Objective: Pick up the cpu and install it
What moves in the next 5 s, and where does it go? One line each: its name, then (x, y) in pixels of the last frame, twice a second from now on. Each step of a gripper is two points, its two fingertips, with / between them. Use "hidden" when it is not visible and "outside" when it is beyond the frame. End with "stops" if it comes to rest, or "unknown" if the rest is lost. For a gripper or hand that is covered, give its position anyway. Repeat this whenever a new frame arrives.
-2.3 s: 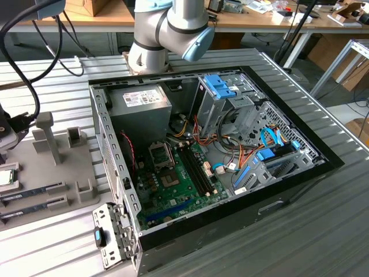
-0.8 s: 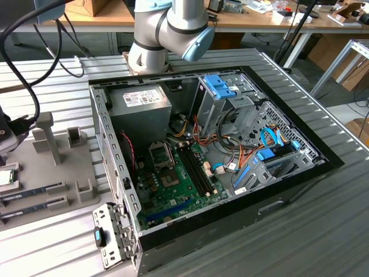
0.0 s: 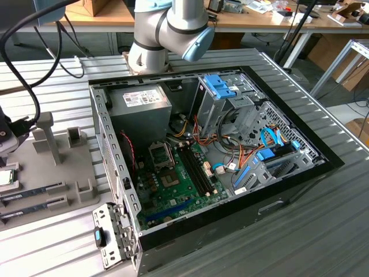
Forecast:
gripper: (2, 164)/(2, 164) (2, 164)/(2, 164) (3, 165)/(2, 165) (3, 165)/(2, 165) (3, 165)/(2, 165) (11, 163)/outside (18, 162)/outside (19, 161)/outside stops

